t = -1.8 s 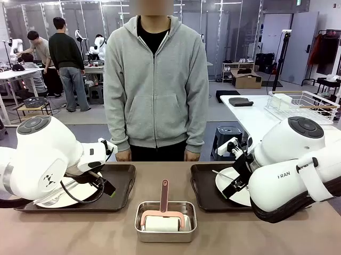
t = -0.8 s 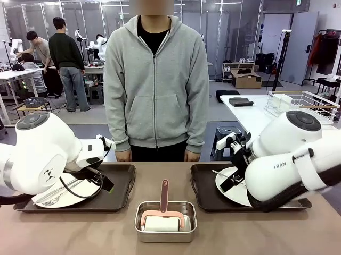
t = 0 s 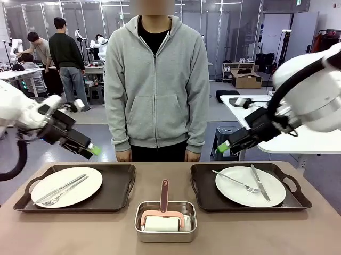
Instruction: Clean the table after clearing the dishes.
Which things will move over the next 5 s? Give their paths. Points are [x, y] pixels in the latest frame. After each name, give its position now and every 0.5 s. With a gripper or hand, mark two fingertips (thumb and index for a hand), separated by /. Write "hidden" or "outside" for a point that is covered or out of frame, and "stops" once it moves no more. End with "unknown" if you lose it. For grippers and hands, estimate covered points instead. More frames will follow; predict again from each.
dark brown tray: [77, 188] [77, 188] [77, 188] [77, 188] [77, 188] [77, 188] [77, 188] [78, 187] [102, 170] [171, 142] [222, 124]
white plate: [67, 187] [67, 187] [67, 187] [67, 187] [67, 187] [67, 187] [67, 187] [67, 187] [91, 169] [159, 141] [216, 124]
silver fork: [65, 191] [65, 191] [65, 191] [65, 191] [65, 191] [65, 191] [65, 191] [65, 191] [90, 173] [161, 142] [219, 124]
silver knife: [60, 189] [60, 189] [60, 189] [60, 189] [60, 189] [60, 189] [60, 189] [60, 189] [84, 171] [155, 143] [215, 125]
hand on the left: [131, 160]/[127, 164] [131, 160]/[127, 164] [130, 160]/[127, 164] [129, 160]/[126, 164] [128, 160]/[125, 164] [108, 158]/[105, 162] [73, 158]/[68, 162] [58, 165]/[51, 168] [73, 153]/[67, 157] [129, 134]/[125, 139] [192, 126]/[188, 131]
hand on the right: [186, 160]/[189, 164] [186, 160]/[189, 164] [186, 160]/[189, 164] [186, 160]/[189, 164] [184, 160]/[187, 164] [170, 157]/[174, 161] [144, 157]/[148, 162] [132, 167]/[137, 172] [149, 154]/[153, 158] [191, 128]/[196, 131] [216, 113]/[221, 113]
robot's left gripper: [98, 153]/[92, 156] [57, 139]/[61, 154] outside outside stops
robot's right gripper: [232, 152]/[222, 148] [263, 152]/[260, 134] [325, 166]/[320, 145] outside outside stops

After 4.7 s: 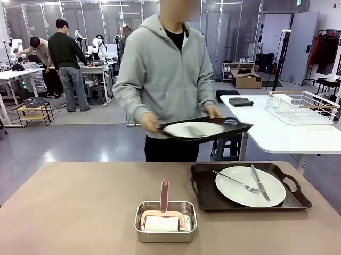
dark brown tray: [205, 130] [233, 119] [250, 114] [252, 116] [256, 115] stops
white plate: [194, 130] [231, 120] [253, 115] [255, 116] [258, 116] stops
silver fork: [197, 130] [234, 121] [256, 115] [258, 116] [261, 116] [261, 116] [261, 116] [258, 101] [255, 86] [252, 83] [252, 79]
silver knife: [192, 131] [231, 122] [254, 116] [257, 117] [260, 117] stops
dark gray cloth: [241, 101] [241, 101] [241, 101] [241, 101] [241, 101] [241, 101] [241, 101] [249, 94] [257, 87] [256, 85] [247, 79]
hand on the left: [159, 128]/[157, 133] [213, 125]/[209, 129] [247, 123]/[243, 126] [250, 121]/[247, 125] [251, 119]/[250, 123] [257, 112]/[255, 117] [261, 116]/[258, 119] [258, 103]/[256, 107] [256, 91]/[254, 94] [248, 83]/[249, 86] [250, 84]/[251, 86]
hand on the right: [212, 117]/[217, 119] [220, 109]/[223, 109] [224, 105]/[227, 104] outside [235, 100]/[238, 99] outside outside outside [249, 81]/[255, 81] [245, 80]/[251, 80] [241, 76]/[247, 75]
robot's left gripper: outside outside [27, 130]/[26, 133] [83, 158]/[87, 151] [98, 170]/[102, 162] [98, 170]/[103, 162] [128, 178]/[134, 170] [148, 185]/[154, 180] [155, 189]/[160, 186] [159, 194]/[165, 195] [160, 194]/[166, 196]

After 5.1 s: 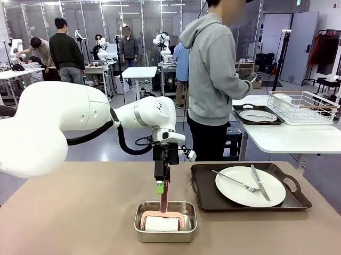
silver fork: [253, 79] [281, 91] [282, 100] stops
silver knife: [260, 117] [260, 117] [260, 117] [260, 117] [254, 105] [253, 93] [252, 86] [258, 86] [268, 91] [279, 97] [280, 99]
pink lint roller: [163, 210] [163, 211] [163, 212] [163, 209] [160, 173] [133, 163] [132, 168] [130, 173] [127, 177] [125, 181] [121, 185]
dark gray cloth: [245, 78] [237, 89] hidden hidden [246, 91] [250, 93] [248, 84] hidden hidden hidden [242, 95]
hand on the left: [250, 84]/[252, 86] [281, 86]/[280, 91] [273, 105]/[270, 109] [262, 115]/[258, 118] [258, 100]/[257, 105] [248, 90]/[249, 94] [252, 85]/[252, 89] [259, 85]/[258, 89] [267, 89]/[266, 93] [275, 92]/[273, 97] [267, 111]/[265, 116]
hand on the right: [240, 75]/[246, 74] outside outside outside outside [244, 88]/[249, 89] [242, 79]/[247, 80] outside outside outside outside
robot's left gripper: [161, 195]/[166, 196] [164, 198]/[166, 198] [164, 198]/[164, 198] [164, 194]/[165, 194] [159, 156]/[158, 156] [130, 148]/[127, 148] [128, 158]/[125, 157] [126, 158]/[122, 158] [118, 160]/[114, 161] [118, 169]/[114, 171] [113, 175]/[110, 177]

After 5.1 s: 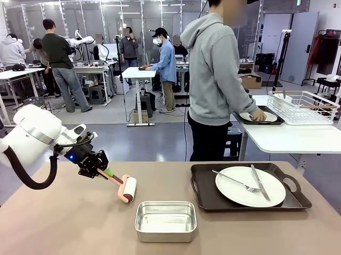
white plate: [258, 116] [258, 116] [254, 109] [248, 98] [252, 95] [252, 91] [254, 89] [282, 80] [309, 75] [310, 93] [313, 98]
pink lint roller: [120, 186] [108, 187] [86, 187] [59, 186] [36, 184] [27, 181] [25, 163] [25, 162] [27, 162] [32, 159] [68, 155]
dark gray cloth: [242, 95] hidden [246, 91] [247, 90] [249, 89] hidden hidden hidden hidden hidden hidden
hand on the left: [265, 115]/[264, 120] [265, 114]/[267, 120] [260, 107]/[261, 112] [252, 94]/[254, 99] [250, 92]/[251, 97] [250, 87]/[251, 92] [251, 84]/[252, 90] [280, 76]/[281, 82] [309, 72]/[310, 77] [317, 81]/[317, 89] [313, 91]/[313, 97]
robot's left gripper: [113, 175]/[109, 178] [98, 178]/[96, 181] [76, 178]/[73, 181] [49, 176]/[45, 178] [29, 171]/[24, 172] [23, 168]/[18, 168] [19, 146]/[14, 146] [21, 152]/[15, 151] [21, 151]/[15, 150] [26, 149]/[20, 148] [60, 138]/[57, 136]

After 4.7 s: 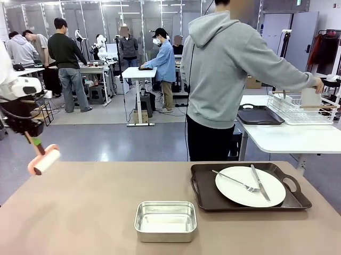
pink lint roller: [42, 156] [85, 155] [120, 164] [150, 180] [157, 186] [158, 192] [161, 199] [162, 200] [164, 201] stops
dark gray cloth: hidden hidden hidden [242, 92] [242, 97] [242, 101] stops
hand on the left: [319, 86]/[319, 93] [310, 94]/[308, 100] [274, 111]/[274, 115] [221, 133]/[225, 136] [213, 136]/[218, 138] [218, 134]/[223, 136] [217, 136]/[222, 138] [189, 141]/[191, 143] [161, 146]/[161, 149] [138, 150]/[136, 154] [135, 153]/[132, 157]
hand on the right: outside outside outside outside outside [237, 97]/[241, 96] [230, 105]/[232, 103] [219, 121]/[222, 121] [209, 137]/[211, 139] [200, 150]/[203, 154] [198, 153]/[200, 157]
robot's left gripper: [37, 143]/[33, 142] [78, 137]/[75, 135] [132, 159]/[132, 155] [153, 170]/[154, 165] [153, 170]/[154, 166] [157, 180]/[158, 176] [161, 189]/[162, 186] [165, 192]/[166, 189] [165, 191]/[166, 188] [165, 190]/[167, 178] [164, 187]/[167, 172]

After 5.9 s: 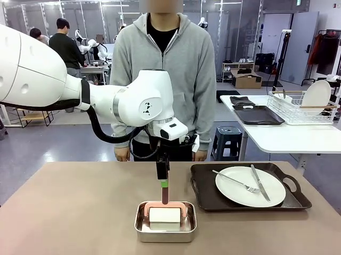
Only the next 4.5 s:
hand on the left: [128, 159]/[126, 163] [132, 159]/[130, 163] [136, 159]/[134, 163] [138, 159]/[135, 163] [137, 159]/[135, 163] [137, 159]/[134, 163] [136, 159]/[133, 163] [135, 159]/[133, 163] [157, 163]/[155, 168] [178, 166]/[177, 172]
hand on the right: [193, 159]/[196, 163] [193, 159]/[195, 163] [194, 159]/[197, 163] [194, 159]/[197, 163] [194, 159]/[197, 163] [194, 159]/[197, 163] [193, 159]/[196, 163] [191, 159]/[194, 163] [225, 160]/[230, 164] [258, 161]/[265, 165]
robot's left gripper: [165, 186]/[168, 171] [165, 186]/[168, 171] [156, 164]/[154, 158] [102, 135]/[95, 140] [28, 136]/[25, 152] [0, 161]/[2, 179] outside stops

